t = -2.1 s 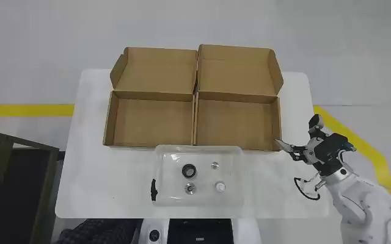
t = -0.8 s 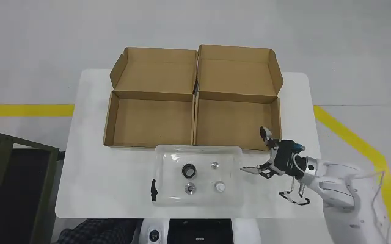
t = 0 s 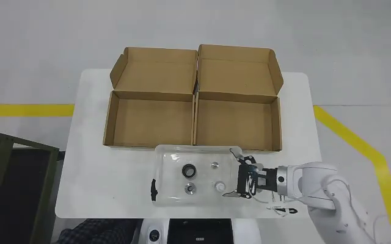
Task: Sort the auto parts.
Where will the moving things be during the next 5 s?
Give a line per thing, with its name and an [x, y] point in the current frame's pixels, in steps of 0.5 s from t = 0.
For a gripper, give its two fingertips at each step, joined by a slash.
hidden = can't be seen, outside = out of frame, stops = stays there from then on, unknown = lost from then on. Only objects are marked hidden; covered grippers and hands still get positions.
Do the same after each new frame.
small white bottle with teal label: [220, 187] [220, 187] [220, 187] [220, 187] [220, 187] [216, 183] [210, 177] [203, 170] [208, 144] [221, 131] [223, 128]
robot's right gripper: [224, 197]/[229, 151] [222, 202]/[225, 158] [219, 199]/[221, 165] [217, 197]/[218, 169] [214, 197]/[215, 172] [214, 192]/[215, 180] [211, 187]/[212, 174] [201, 176]/[203, 161] [205, 150]/[208, 134] [217, 137]/[223, 120] [222, 134]/[228, 117]

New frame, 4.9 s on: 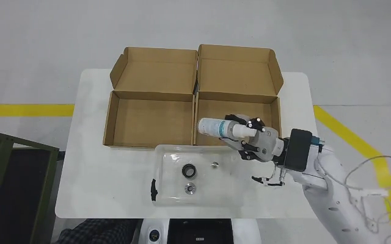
small white bottle with teal label: [224, 129] [219, 123] [218, 118] [216, 117] stops
robot's right gripper: [221, 135]/[227, 117] [215, 129]/[221, 114] [213, 122]/[219, 110] [211, 118]/[216, 108] [210, 116]/[215, 107] [207, 119]/[215, 105] [204, 127]/[221, 92] [197, 151]/[211, 108] [200, 179]/[207, 133] [206, 190]/[212, 146] [208, 191]/[215, 152]

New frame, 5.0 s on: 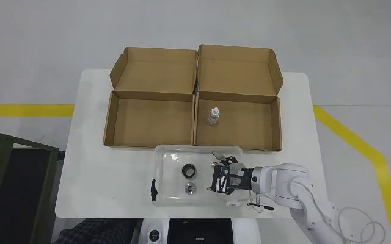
small metal-capped part with yellowish base: [214, 165] [214, 165] hidden hidden hidden [199, 165] [190, 146] [190, 129] [193, 122] [194, 126] [207, 127]
robot's right gripper: [208, 191]/[215, 152] [210, 186]/[216, 154] [213, 177]/[218, 152] [214, 171]/[217, 155] [210, 165]/[211, 162] [199, 169]/[199, 166] [190, 147]/[191, 143] [191, 131]/[192, 127] [196, 124]/[198, 119] [195, 127]/[197, 122] [207, 127]/[208, 123]

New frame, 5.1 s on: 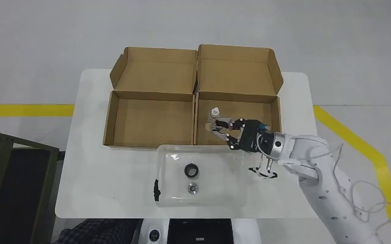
small metal-capped part with yellowish base: [212, 127] [231, 122] [235, 119] [233, 118] [230, 119] stops
robot's right gripper: [213, 127]/[214, 124] [231, 123]/[233, 120] [233, 119]/[234, 117] [229, 116]/[231, 114] [225, 121]/[230, 113] [222, 122]/[233, 102] [215, 135]/[228, 105] [199, 162]/[208, 127] [186, 181]/[190, 146] [187, 187]/[188, 154] [187, 182]/[189, 157]

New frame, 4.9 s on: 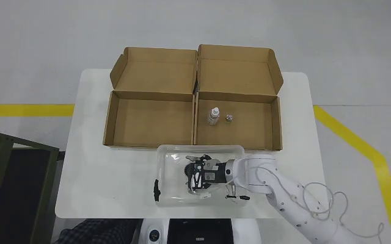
black cylindrical sleeve: [191, 171] [191, 171] [190, 170] [187, 170] [182, 165] [188, 153] [207, 139] [215, 134] [212, 136] [198, 129] [183, 115]
robot's right gripper: [187, 185]/[189, 156] [187, 182]/[189, 158] [186, 179]/[188, 161] [183, 178]/[184, 160] [179, 174]/[180, 154] [183, 164]/[185, 141] [201, 147]/[205, 123] [214, 142]/[219, 118] [208, 145]/[213, 121] [192, 141]/[196, 119] [177, 124]/[180, 105]

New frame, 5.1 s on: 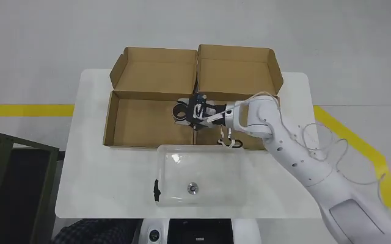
black cylindrical sleeve: [180, 112] [178, 108] [176, 106] [174, 106] [172, 107] [171, 106] hidden [177, 109] stops
robot's right gripper: [176, 121]/[179, 103] [173, 116]/[176, 99] [173, 114]/[176, 99] [172, 116]/[175, 101] [172, 115]/[175, 100] [167, 115]/[170, 95] [163, 123]/[166, 99] [171, 147]/[173, 115] [178, 175]/[177, 141] [187, 188]/[185, 157] [193, 192]/[189, 162]

